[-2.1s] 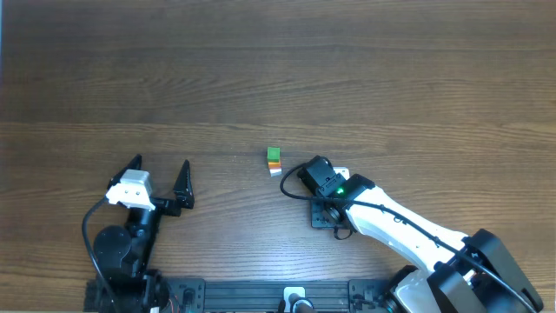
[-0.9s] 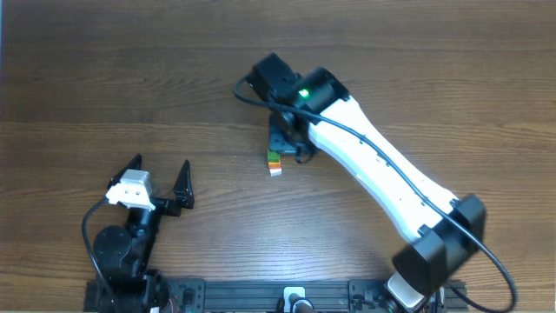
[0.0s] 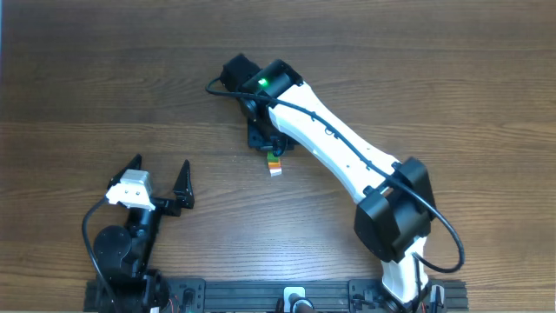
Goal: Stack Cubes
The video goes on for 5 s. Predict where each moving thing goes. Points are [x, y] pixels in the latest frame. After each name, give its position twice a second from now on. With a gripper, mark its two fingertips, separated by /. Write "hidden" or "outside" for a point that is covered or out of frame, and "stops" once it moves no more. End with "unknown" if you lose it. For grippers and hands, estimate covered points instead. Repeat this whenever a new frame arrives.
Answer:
robot's right gripper: [274, 145]/[281, 145] [270, 146]/[277, 146] [267, 146]/[273, 145] [267, 148]/[274, 148] stops

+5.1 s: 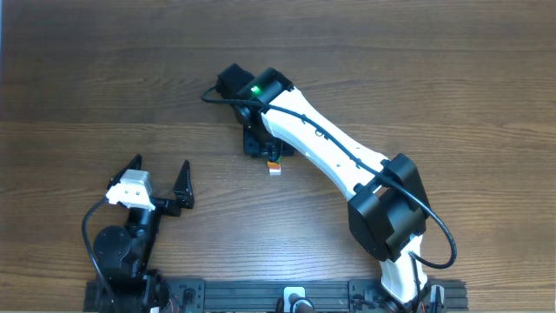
robot's right gripper: [265, 152]/[281, 151] [256, 152]/[291, 149] [271, 115]/[316, 113] [349, 80]/[396, 85] [395, 141]/[439, 152] [386, 162]/[432, 165] [379, 160]/[427, 159] stops

